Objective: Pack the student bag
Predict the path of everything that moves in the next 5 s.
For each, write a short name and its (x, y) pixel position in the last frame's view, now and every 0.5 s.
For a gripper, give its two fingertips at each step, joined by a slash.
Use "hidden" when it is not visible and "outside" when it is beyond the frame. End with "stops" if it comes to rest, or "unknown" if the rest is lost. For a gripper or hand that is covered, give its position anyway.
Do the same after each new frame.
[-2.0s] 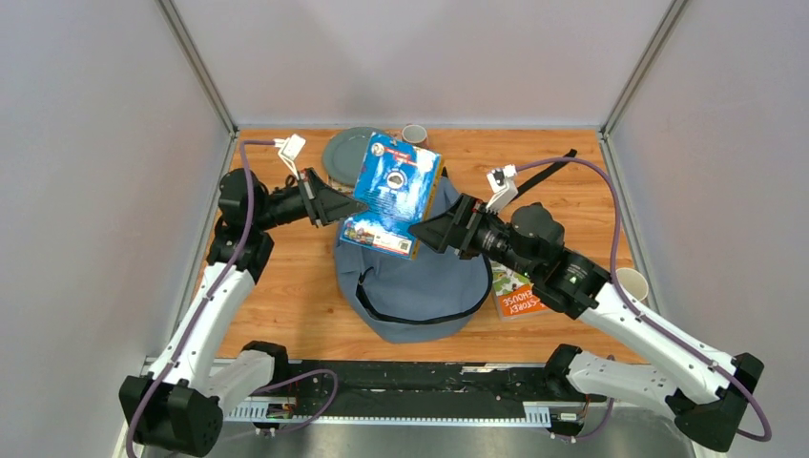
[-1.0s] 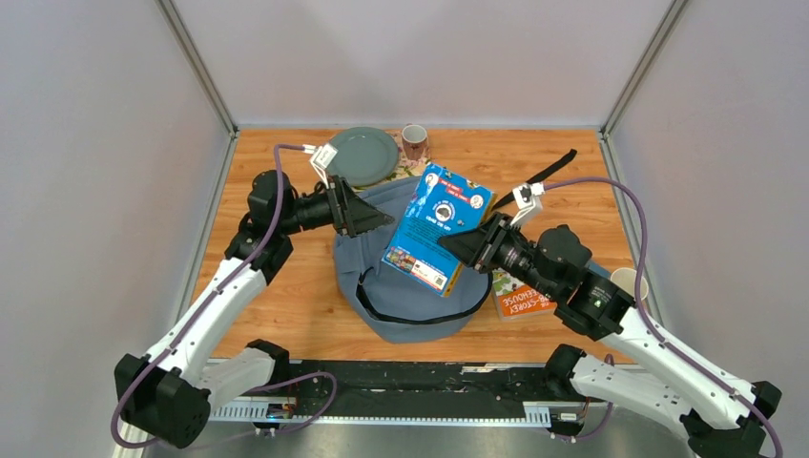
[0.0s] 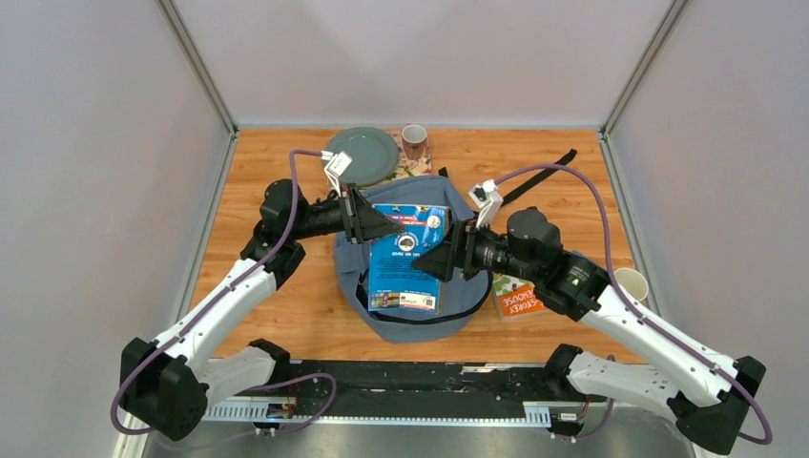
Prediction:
blue book: (407, 258) (402, 248) (397, 238) (393, 229) (421, 227) (494, 229) (546, 244) (549, 247) (544, 255) (539, 263) (525, 271)
robot's left gripper: (401, 224)/(402, 225) (371, 221)/(374, 220) (368, 208)/(368, 206) (371, 209)/(371, 207) (378, 214)/(377, 205) (387, 213)/(406, 216) (434, 291)/(446, 310) (438, 306)/(446, 321) (443, 314)/(443, 314) (427, 265)/(427, 265) (424, 227)/(424, 227)
robot's right gripper: (414, 261)/(432, 255) (451, 272)/(469, 278) (417, 277)/(434, 284) (406, 257)/(416, 262) (414, 255)/(417, 256) (497, 256)/(501, 259) (545, 272)/(549, 276) (547, 275)/(551, 278) (545, 276)/(549, 279) (541, 284)/(545, 288) (533, 301)/(536, 305)

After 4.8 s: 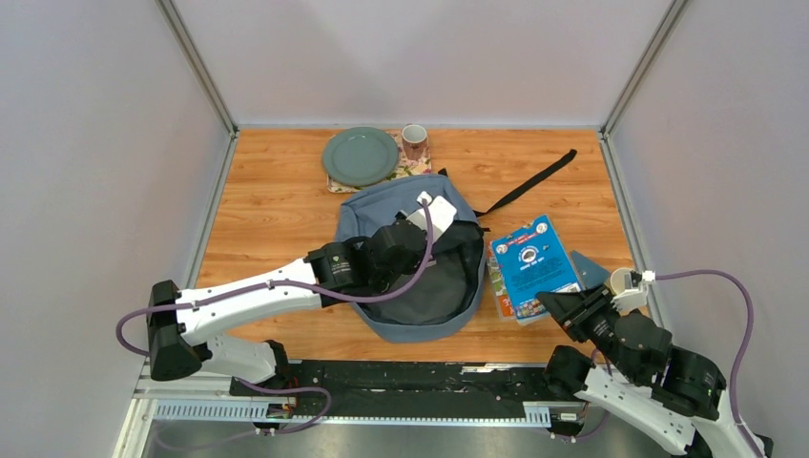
blue book: (536, 268) (502, 277) (467, 287) (447, 285) (436, 278) (424, 271) (421, 267) (415, 256) hidden hidden hidden
robot's left gripper: (418, 232)/(418, 232) (429, 212)/(429, 212) (434, 210)/(434, 210) (427, 215)/(427, 215) (421, 227)/(421, 227) (415, 234)/(415, 234) (415, 235)/(415, 235) (416, 236)/(416, 236) (414, 234)/(414, 234) (413, 236)/(413, 236) (402, 243)/(402, 243)
robot's right gripper: (540, 295)/(543, 298) (516, 310)/(519, 314) (465, 311)/(467, 315) (444, 291)/(446, 296) (416, 268)/(419, 273) (411, 272)/(422, 288) (413, 281)/(429, 298) (412, 282)/(422, 292) (401, 263)/(408, 271) (398, 253)/(406, 263) (425, 261)/(439, 273)

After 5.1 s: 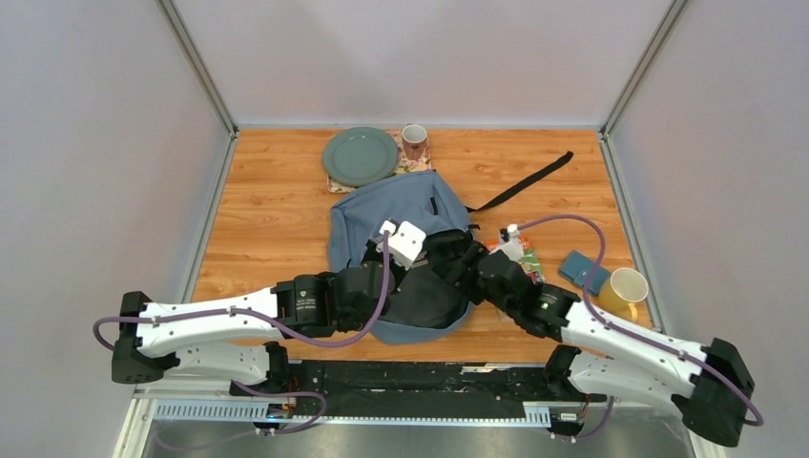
robot's left gripper: (402, 246)/(402, 246) (411, 271)/(428, 287) (446, 269)/(467, 295) (508, 275)/(531, 298) (492, 286)/(516, 294) (490, 290)/(513, 294) (496, 293)/(518, 298) (495, 292)/(514, 298) (494, 290)/(511, 296) (498, 287)/(511, 292) (504, 287)/(507, 288)
robot's right gripper: (435, 268)/(450, 279) (503, 271)/(522, 288) (517, 270)/(545, 287) (542, 262)/(570, 286) (534, 255)/(561, 278) (530, 254)/(556, 275) (523, 261)/(548, 280) (523, 266)/(547, 284) (523, 278)/(546, 297) stops

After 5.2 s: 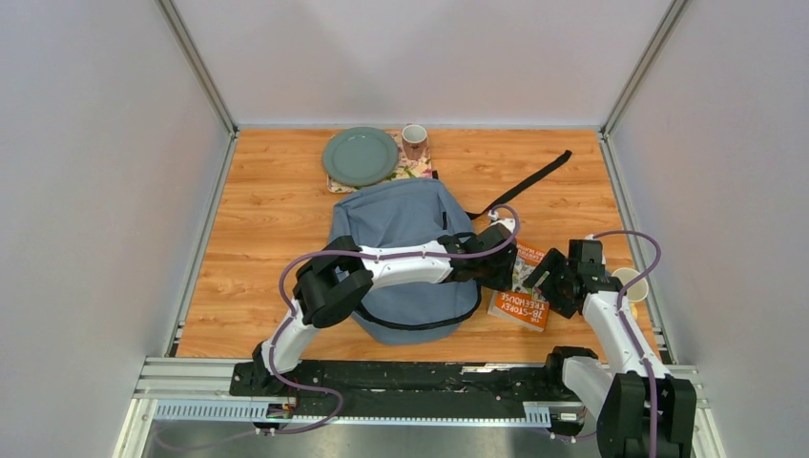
orange Treehouse book: (526, 287) (527, 286) (536, 287) (541, 259) (509, 233) (486, 232) (485, 240) (491, 246) (491, 252) (476, 264) (452, 271)
robot's left gripper: (503, 285)/(513, 288) (512, 287)/(512, 287) (523, 286)/(523, 286) (529, 264)/(529, 264) (490, 234)/(490, 234) (463, 242)/(463, 242) (461, 252)/(461, 252) (467, 252)/(467, 253) (447, 241)/(463, 252) (454, 235)/(465, 249) (446, 241)/(450, 245)
robot's right gripper: (523, 283)/(546, 302) (524, 285)/(547, 305) (535, 260)/(559, 284) (561, 249)/(584, 277) (544, 239)/(567, 259) (510, 240)/(525, 251) (498, 243)/(506, 249) (501, 246)/(502, 247) (499, 250)/(500, 251) (479, 270)/(479, 269) (462, 267)/(464, 265)

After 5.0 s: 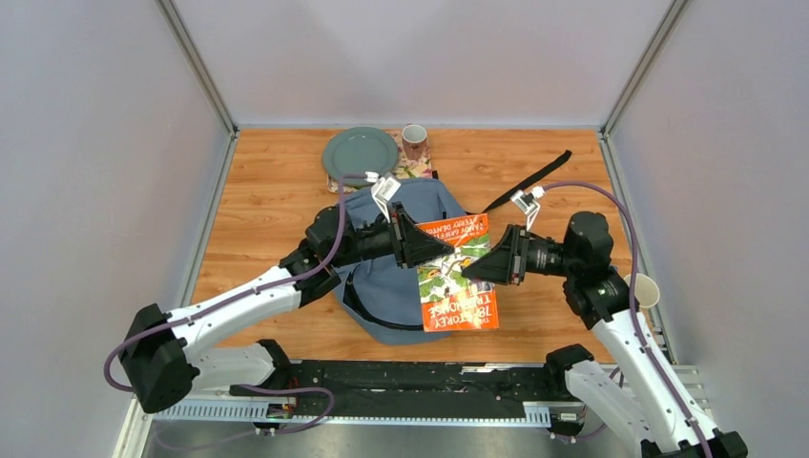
orange Treehouse book: (456, 272) (394, 264) (393, 263) (411, 272) (416, 278) (420, 285) (425, 285) (428, 267) (416, 257) (413, 262) (414, 266)
robot's left gripper: (449, 242)/(452, 246) (375, 246)/(382, 246) (374, 244)/(381, 244) (397, 247)/(402, 248) (405, 251)/(409, 253) (409, 250)/(413, 252) (390, 247)/(408, 259) (375, 260)/(394, 276) (401, 269)/(412, 281) (402, 262)/(407, 273) (394, 256)/(404, 269)
robot's right gripper: (463, 269)/(464, 267) (468, 259)/(482, 264) (448, 270)/(460, 273) (427, 284)/(441, 285) (434, 280)/(450, 281) (428, 288)/(431, 287) (436, 301)/(439, 299) (441, 276)/(446, 274) (428, 267)/(431, 265) (427, 273)/(429, 270) (428, 280)/(430, 277)

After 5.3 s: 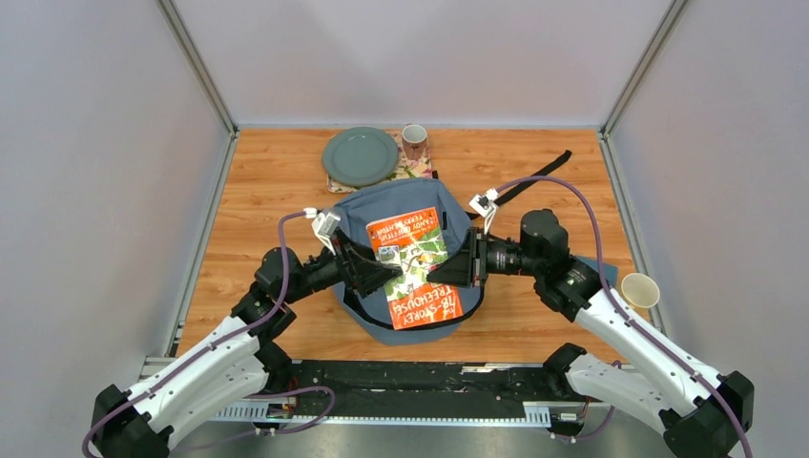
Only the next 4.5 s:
orange Treehouse book: (415, 268) (393, 259) (375, 249) (378, 248) (389, 248) (492, 238) (534, 238) (536, 247) (535, 258) (512, 281)
robot's left gripper: (390, 255)/(400, 268) (403, 261)/(405, 264) (370, 250)/(374, 250) (376, 246)/(378, 245) (377, 251)/(382, 248) (391, 269)/(409, 280) (435, 308)/(447, 331) (431, 310)/(436, 320) (435, 300)/(435, 300) (424, 219)/(424, 219)
robot's right gripper: (428, 277)/(430, 275) (422, 269)/(428, 268) (447, 285)/(460, 294) (410, 277)/(424, 288) (408, 266)/(411, 269) (501, 264)/(505, 267) (544, 267)/(548, 271) (532, 275)/(536, 278) (534, 283)/(538, 286) (542, 305)/(544, 309)

